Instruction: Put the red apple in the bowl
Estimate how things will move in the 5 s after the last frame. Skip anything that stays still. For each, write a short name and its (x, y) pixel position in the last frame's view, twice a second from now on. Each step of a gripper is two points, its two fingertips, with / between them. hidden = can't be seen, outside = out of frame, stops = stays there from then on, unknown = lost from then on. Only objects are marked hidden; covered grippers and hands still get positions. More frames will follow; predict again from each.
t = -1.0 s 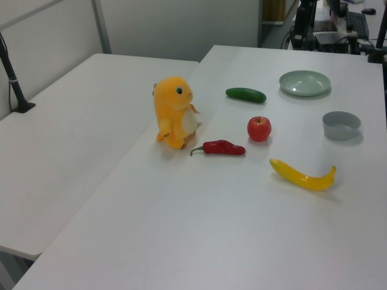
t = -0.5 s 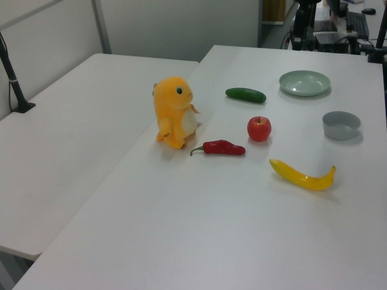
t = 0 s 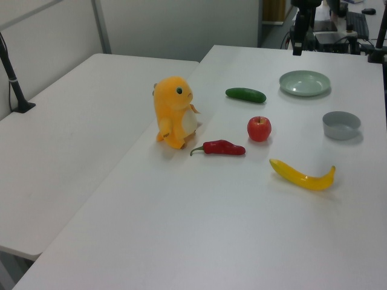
red apple: (259, 129) (259, 129) (259, 129) (259, 129) (259, 129) (262, 123) (284, 99) (318, 88) (335, 97) (335, 115) (342, 122)
gripper: (297, 54)/(296, 43) (282, 67)/(281, 55) (265, 91)/(264, 79) (261, 118)/(260, 105) (261, 132)/(260, 119) (266, 129)/(264, 117) (289, 104)/(285, 92) (323, 92)/(318, 81) (340, 100)/(334, 89) (340, 119)/(335, 107) (339, 116)/(335, 104)

